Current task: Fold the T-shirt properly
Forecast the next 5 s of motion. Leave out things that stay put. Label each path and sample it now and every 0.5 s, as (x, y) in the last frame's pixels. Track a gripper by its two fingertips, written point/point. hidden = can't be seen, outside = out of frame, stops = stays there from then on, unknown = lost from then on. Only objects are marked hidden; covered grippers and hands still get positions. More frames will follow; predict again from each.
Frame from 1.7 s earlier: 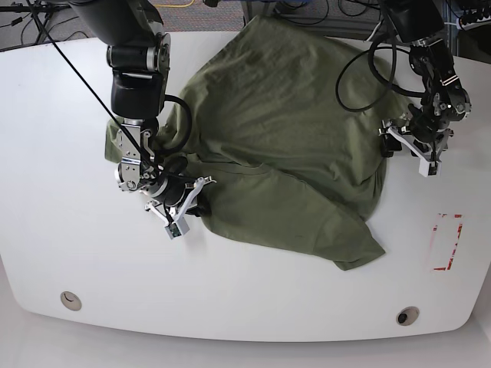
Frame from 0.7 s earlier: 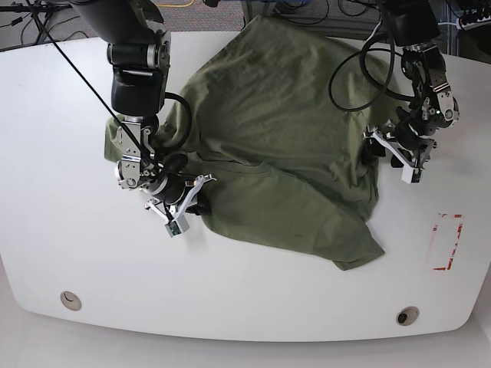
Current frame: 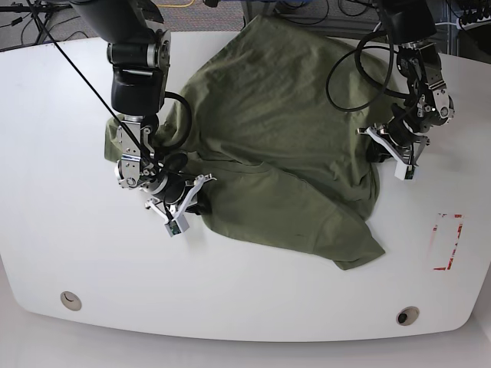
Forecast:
olive green T-shirt: (279, 138) (277, 145) (274, 152) (272, 159) (268, 167) (264, 175) (261, 185) (260, 201) (258, 205) stops
robot's left gripper: (373, 159)/(371, 158) (373, 160)/(372, 160) (383, 194)/(382, 194) (381, 208)/(380, 208) (366, 274)/(365, 273) (371, 270)/(362, 268) (394, 288)/(381, 285) (398, 319)/(381, 313) (395, 290)/(368, 279) (363, 245)/(339, 236) (356, 221)/(332, 213)
robot's right gripper: (206, 211)/(205, 211) (206, 211)/(205, 212) (194, 214)/(193, 215) (179, 211)/(178, 211) (173, 183)/(172, 184) (175, 180)/(174, 181) (169, 211)/(167, 211) (173, 258)/(171, 259) (188, 232)/(178, 239) (171, 220)/(167, 222) (164, 233)/(160, 235)

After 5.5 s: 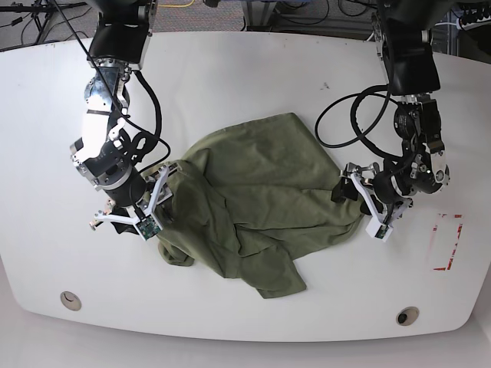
robot's left gripper: (359, 212)/(335, 203) (354, 215)/(329, 205) (354, 212)/(330, 203) (388, 199)/(363, 192) (398, 183)/(373, 177) (395, 173)/(371, 167) (393, 168)/(368, 161) (394, 169)/(370, 163) (393, 158)/(369, 152) stops
robot's right gripper: (168, 224)/(149, 235) (149, 200)/(131, 209) (147, 199)/(124, 207) (215, 213)/(191, 230) (215, 235)/(194, 247) (178, 236)/(157, 242) (190, 233)/(169, 240) (191, 229)/(172, 233) (186, 219)/(168, 223) (187, 218)/(170, 222) (181, 216)/(164, 221)

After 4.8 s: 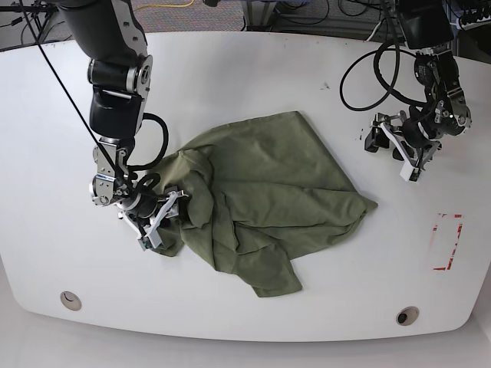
robot's right gripper: (185, 218)/(168, 222) (180, 216)/(163, 221) (171, 221)/(153, 227) (158, 225)/(138, 233) (169, 202)/(147, 212) (195, 166)/(174, 180) (207, 150)/(188, 165) (198, 160)/(179, 172) (195, 160)/(176, 172) (196, 159)/(177, 171) (184, 176)/(182, 177)

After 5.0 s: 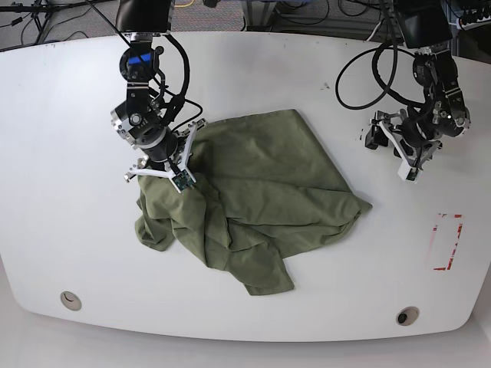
olive green T-shirt: (249, 199) (249, 200) (249, 200) (249, 200) (249, 200) (249, 201) (258, 202) (269, 202) (264, 216) (276, 246) (309, 294)
robot's left gripper: (393, 158)/(369, 151) (366, 161)/(343, 154) (328, 156)/(309, 148) (323, 146)/(302, 139) (318, 146)/(297, 142) (298, 155)/(284, 153) (299, 151)/(299, 151) (343, 176)/(343, 176) (380, 208)/(380, 207) (421, 278)/(420, 278) (456, 342)/(455, 342)
robot's right gripper: (184, 176)/(182, 177) (175, 195)/(173, 196) (173, 197)/(172, 199) (174, 197)/(172, 198) (174, 197)/(172, 198) (174, 197)/(172, 198) (173, 198)/(171, 199) (167, 212)/(165, 213) (151, 246)/(149, 247) (141, 297)/(139, 298) (130, 352)/(128, 353)

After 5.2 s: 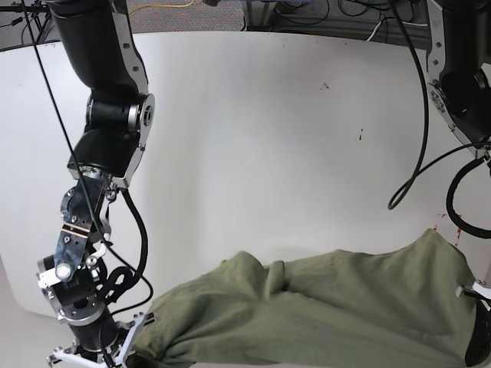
olive green T-shirt: (322, 313) (323, 325) (308, 302) (292, 243) (279, 201) (284, 180) (290, 159) (290, 152) (290, 146) (290, 152) (289, 152)
robot's left gripper: outside outside outside (443, 283)/(443, 283) (440, 195)/(439, 194) (446, 133)/(445, 132) (442, 103)/(441, 103) (450, 91)/(441, 85) (461, 101)/(437, 88) (489, 141)/(464, 133) outside/(472, 145)
robot's right gripper: outside outside (95, 351)/(93, 352) (99, 245)/(97, 246) (104, 180)/(103, 181) (116, 129)/(114, 130) (126, 113)/(124, 113) (130, 96)/(117, 101) (134, 103)/(100, 112) (132, 130)/(98, 137) (130, 98)/(97, 106)

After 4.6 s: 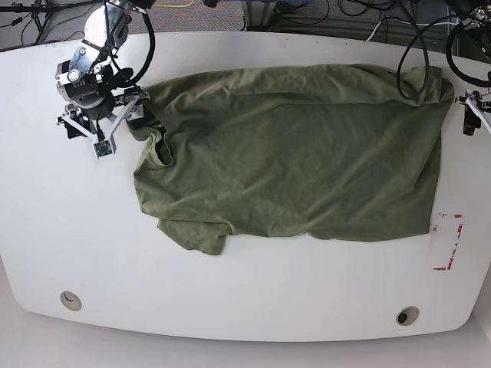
robot's left gripper: outside/(468, 137) outside/(471, 147) (489, 171)/(463, 163) (488, 176)/(462, 167) (488, 176)/(462, 167) (488, 176)/(462, 167) (488, 177)/(462, 168) (488, 178)/(462, 170) (489, 178)/(463, 170) (489, 181)/(463, 173) (488, 194)/(463, 189)
robot's right gripper: (130, 128)/(96, 135) (128, 91)/(96, 99) (128, 99)/(95, 107) (125, 131)/(91, 137) (132, 143)/(98, 151) (163, 130)/(130, 143) (145, 179)/(111, 185) (141, 202)/(111, 201) (160, 204)/(133, 199) (162, 206)/(137, 201) (160, 202)/(152, 201)

